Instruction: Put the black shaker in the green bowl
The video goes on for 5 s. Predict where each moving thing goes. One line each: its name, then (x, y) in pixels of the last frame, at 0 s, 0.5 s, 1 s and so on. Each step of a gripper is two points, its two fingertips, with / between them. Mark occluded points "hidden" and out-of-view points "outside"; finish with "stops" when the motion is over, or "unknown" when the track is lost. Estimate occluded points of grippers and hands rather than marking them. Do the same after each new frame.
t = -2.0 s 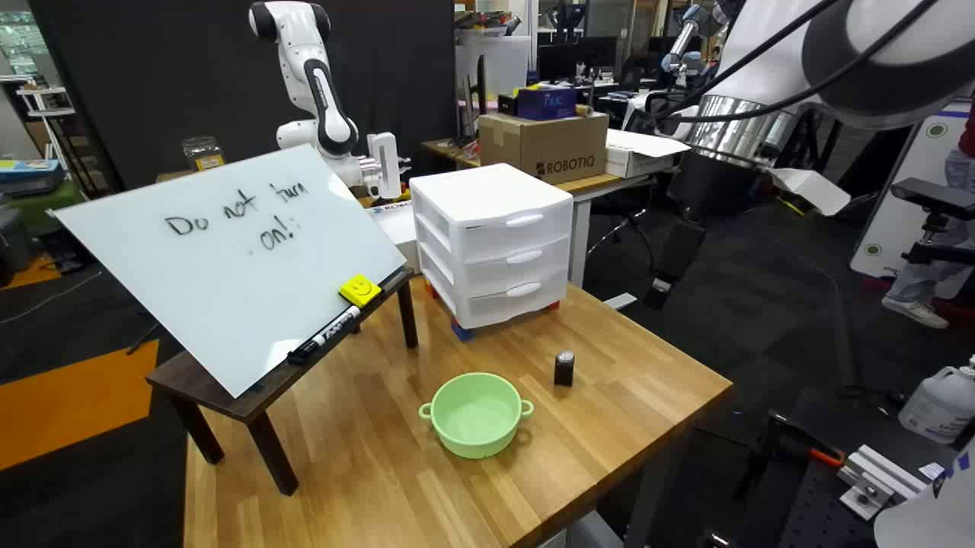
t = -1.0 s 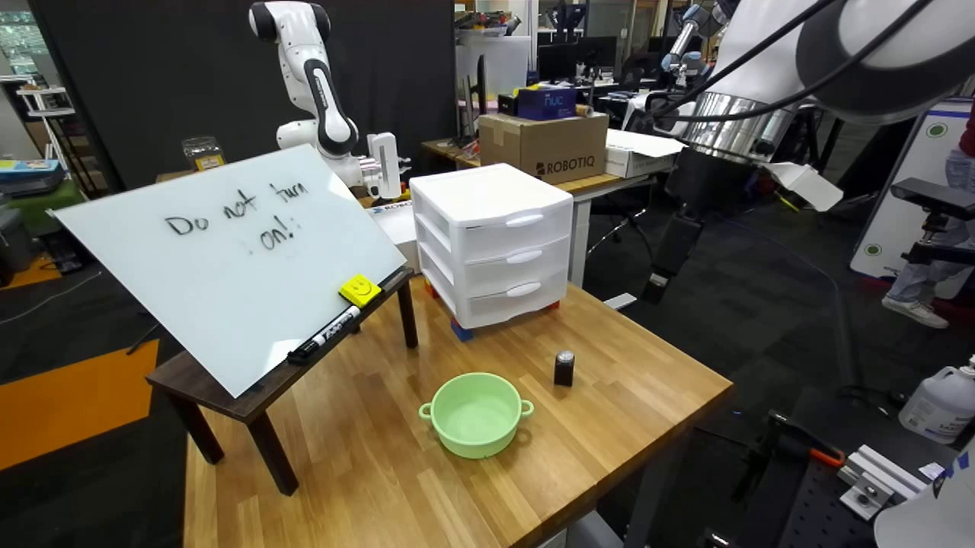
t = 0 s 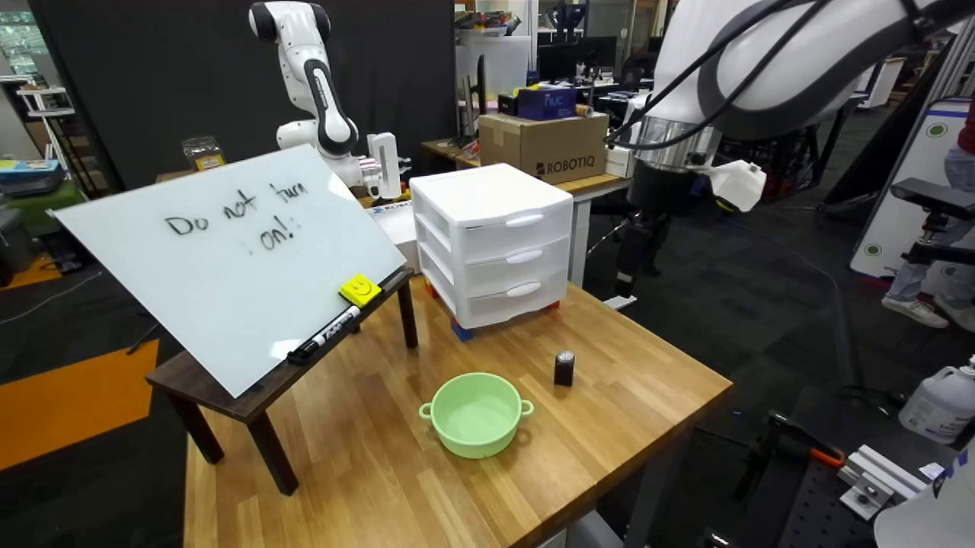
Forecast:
gripper: (640, 270)/(623, 293) (592, 285)/(571, 308) (563, 282)/(540, 303) (563, 284)/(539, 305) (559, 296)/(536, 320) (575, 287)/(549, 306) (588, 289)/(560, 302) (592, 292)/(563, 307) (590, 292)/(561, 306) (593, 298)/(563, 313) (586, 309)/(557, 324)

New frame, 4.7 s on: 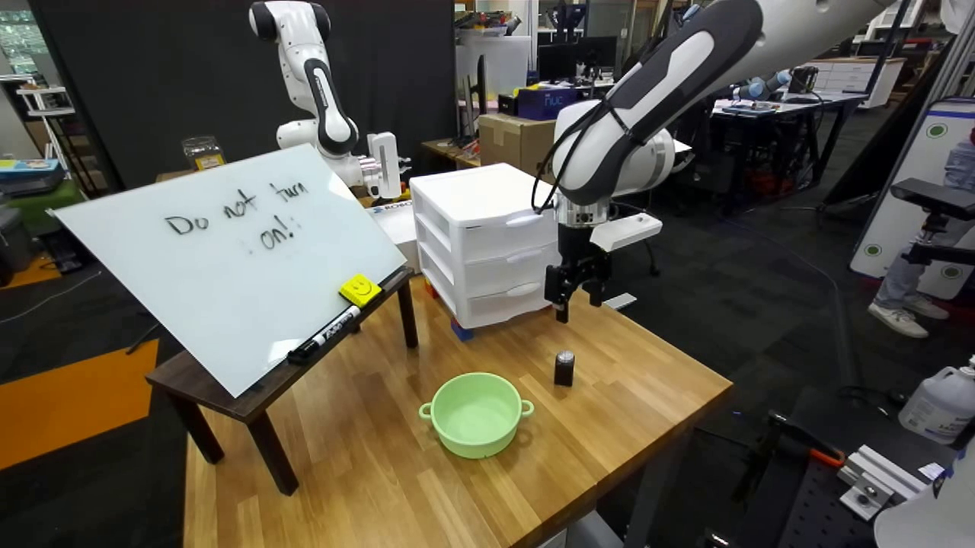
gripper: (593, 304)/(564, 320) (580, 310)/(552, 323) (576, 306)/(549, 319) (582, 308)/(553, 321) (588, 334)/(560, 348) (587, 353)/(559, 367) (582, 354)/(554, 370) (581, 357)/(557, 370) (577, 362)/(562, 370) stops

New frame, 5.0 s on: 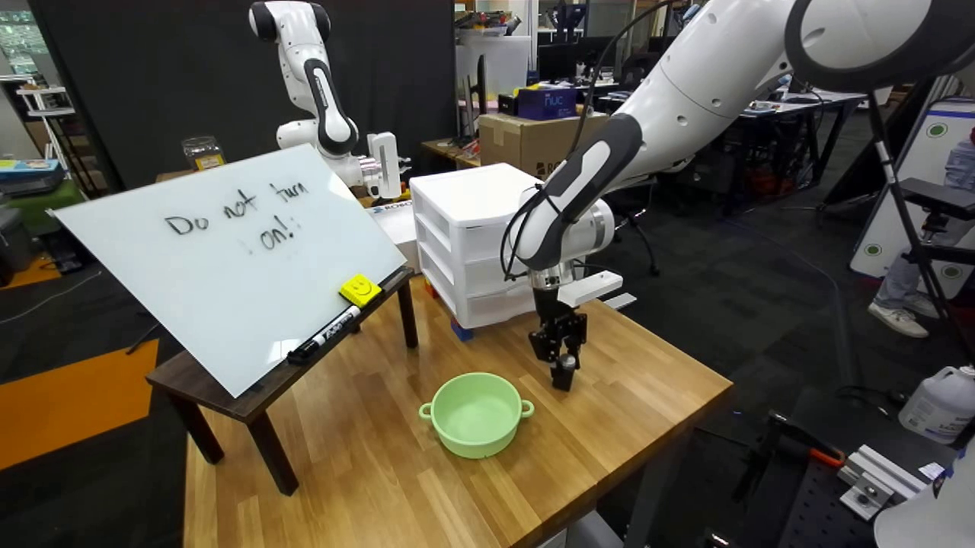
black shaker: (564, 373) (562, 375) (558, 374) (548, 371) (534, 374) (520, 376) (510, 382) (500, 388) (502, 414) stops
gripper: (574, 367)/(559, 377) (572, 369)/(557, 380) (569, 367)/(554, 379) (558, 361)/(543, 374) (543, 365)/(529, 381) (527, 366)/(514, 385) (508, 367)/(496, 387) (506, 376)/(494, 395) (511, 406)/(501, 427) (509, 401)/(496, 431) (508, 394)/(492, 432)

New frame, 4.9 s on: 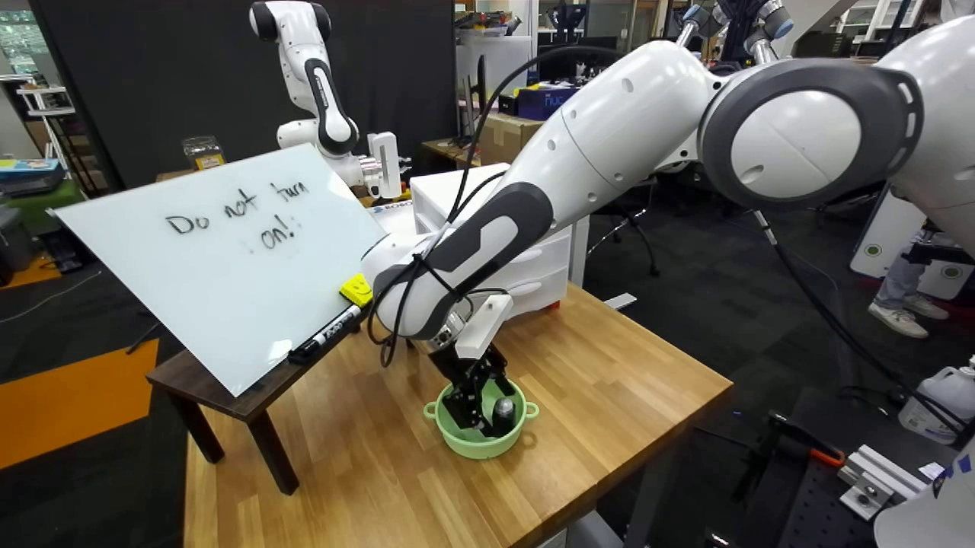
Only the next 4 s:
gripper: (508, 394)/(492, 432) (509, 395)/(492, 434) (505, 405)/(488, 447) (511, 407)/(495, 450) (504, 401)/(488, 447) (523, 421)/(508, 474) (567, 463)/(553, 523) (588, 491)/outside (590, 499)/outside

